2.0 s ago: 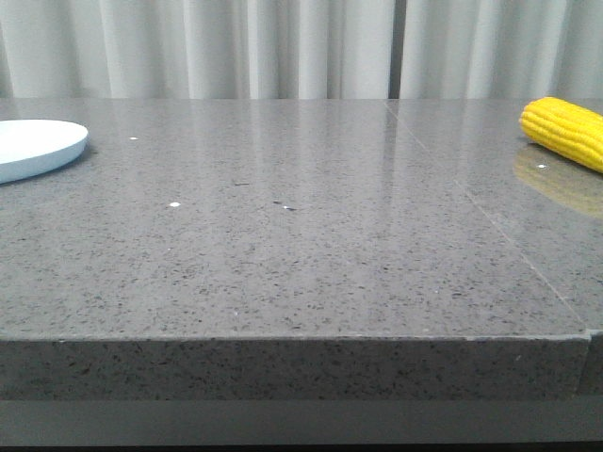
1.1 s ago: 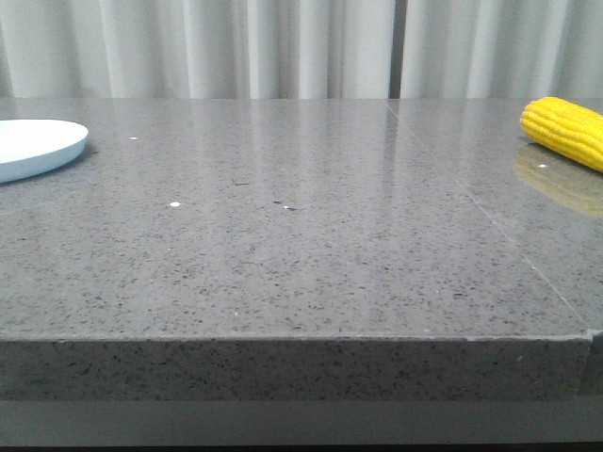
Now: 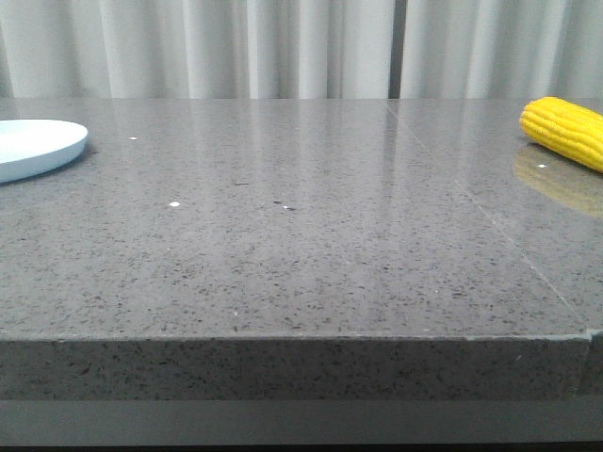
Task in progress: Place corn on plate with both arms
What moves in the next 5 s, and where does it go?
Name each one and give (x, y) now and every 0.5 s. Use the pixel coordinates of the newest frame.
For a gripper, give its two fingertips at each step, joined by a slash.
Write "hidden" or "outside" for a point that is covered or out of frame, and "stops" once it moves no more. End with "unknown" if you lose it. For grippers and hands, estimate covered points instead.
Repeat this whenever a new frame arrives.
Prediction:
light blue plate: (36, 149) (36, 149) (36, 149) (36, 149) (36, 149) (36, 149) (40, 149) (80, 107) (193, 82) (278, 152) (284, 178)
robot's left gripper: outside outside outside outside outside outside outside outside (131, 19)/(132, 18) (213, 100)/(214, 99) (182, 102)/(217, 95)

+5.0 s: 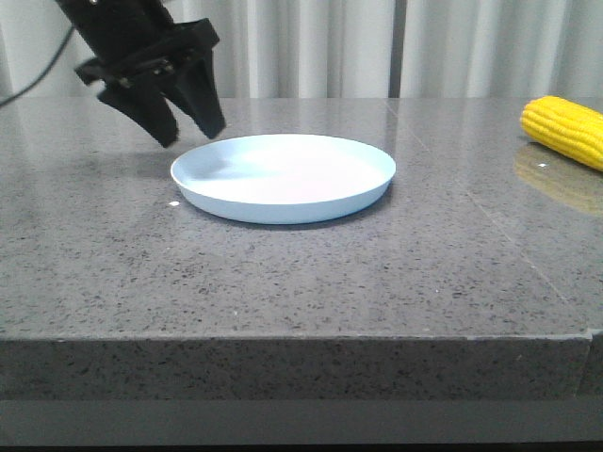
yellow corn cob: (568, 132) (568, 132) (568, 132) (568, 132) (568, 132) (568, 132) (539, 109) (490, 70) (438, 50) (373, 90) (308, 130)
robot's left gripper: (181, 102)/(216, 95) outside outside outside stops
robot's right gripper: outside outside outside outside outside outside (547, 139)/outside (549, 133)/(591, 131) (394, 49)/(433, 52) (271, 103)/(312, 115) (261, 131)/(320, 145)

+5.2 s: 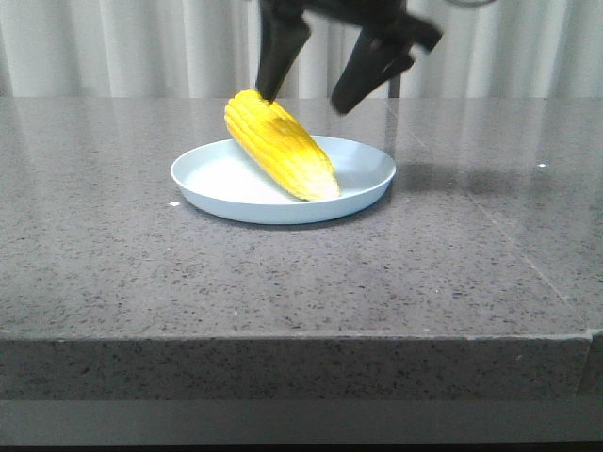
robot's right gripper: (283, 92)/(343, 105) outside outside outside outside outside outside outside outside outside outside

